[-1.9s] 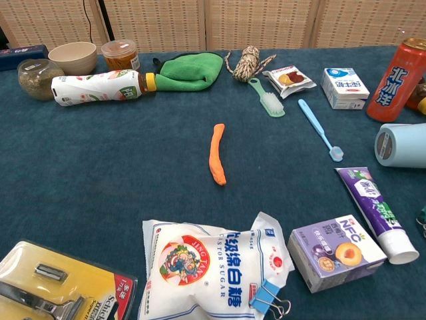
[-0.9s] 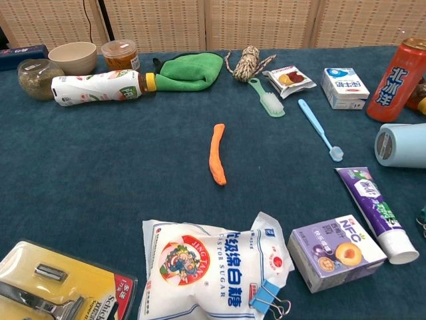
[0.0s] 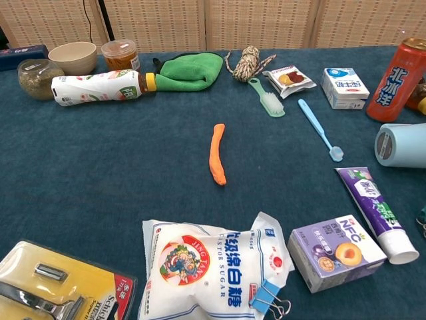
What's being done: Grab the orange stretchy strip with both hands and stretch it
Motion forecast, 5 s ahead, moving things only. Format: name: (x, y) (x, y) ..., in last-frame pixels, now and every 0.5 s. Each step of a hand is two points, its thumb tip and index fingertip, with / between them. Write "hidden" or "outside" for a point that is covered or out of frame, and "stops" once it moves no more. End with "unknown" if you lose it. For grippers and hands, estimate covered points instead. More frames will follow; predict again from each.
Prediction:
right robot hand: outside (420, 79)/(398, 43) (350, 87)/(329, 54) (316, 125)/(291, 96) (283, 145)/(258, 118) (251, 155)/(229, 130) (226, 168)/(208, 145) (223, 175)/(206, 155) (219, 178)/(200, 157) (224, 174)/(204, 155) (224, 175)/(204, 157)

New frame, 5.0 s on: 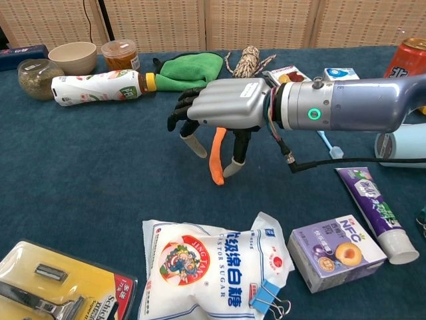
orange stretchy strip: (216, 155) (218, 158) (222, 162) (223, 163) (222, 159) (220, 155) (217, 150) (216, 145) stops
right robot hand: (224, 175)/(204, 157) (220, 182)/(199, 163) (217, 187)/(201, 167) (217, 188)/(214, 165) (215, 184)/(203, 164) (210, 177)/(208, 160) (200, 169)/(197, 153) (202, 145)/(197, 127) (224, 123)/(211, 102) (246, 123)/(230, 102) (234, 133)/(218, 116)

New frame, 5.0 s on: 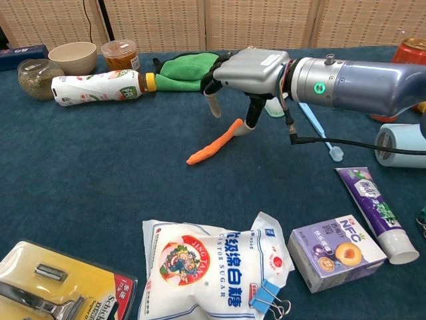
orange stretchy strip: (216, 144) (216, 144) (220, 147) (221, 149) (233, 150) (239, 149) stops
right robot hand: (234, 133)/(218, 116) (234, 143)/(220, 128) (234, 147)/(229, 133) (233, 149)/(233, 132) (249, 150)/(252, 135) (264, 150)/(265, 134) (270, 147)/(265, 131) (267, 146)/(265, 131) (265, 141)/(265, 131) (267, 143)/(266, 133) (268, 147)/(267, 137)

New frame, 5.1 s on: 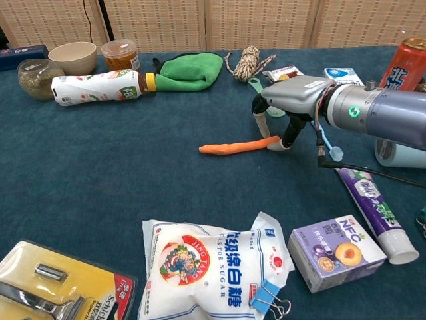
orange stretchy strip: (238, 147) (240, 149) (240, 141) (243, 125) (240, 94) (232, 70) (227, 58) (221, 55) (217, 56) (219, 59) (223, 63)
right robot hand: (268, 147)/(268, 138) (267, 151)/(273, 141) (265, 149)/(278, 139) (268, 135)/(285, 126) (269, 107)/(291, 98) (264, 85)/(289, 75) (255, 71)/(284, 62) (243, 65)/(274, 56) (236, 63)/(267, 55) (235, 64)/(266, 56) (239, 66)/(269, 58)
left robot hand: outside outside outside outside outside (23, 57)/(52, 24) (80, 55)/(104, 27) (122, 63)/(142, 36) (149, 69)/(168, 43) (168, 79)/(182, 57) (177, 80)/(188, 65)

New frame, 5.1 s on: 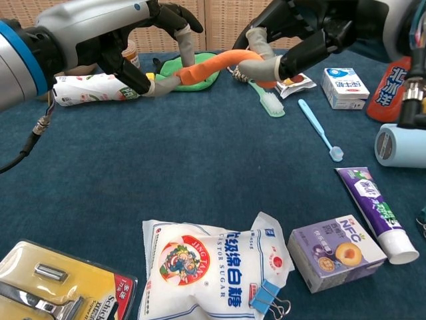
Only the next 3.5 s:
orange stretchy strip: (224, 64) (227, 65) (225, 61) (221, 53) (211, 44) (194, 39) (170, 36) (150, 36)
right robot hand: (240, 67)/(270, 59) (245, 68)/(276, 60) (251, 63)/(282, 54) (269, 60)/(298, 52) (290, 67)/(318, 59) (305, 71)/(333, 64) (318, 77)/(346, 70) (323, 82)/(352, 75)
left robot hand: (179, 79)/(189, 66) (174, 68)/(185, 60) (165, 59)/(176, 52) (145, 44)/(156, 38) (114, 19)/(125, 14) (83, 4)/(94, 2) outside outside

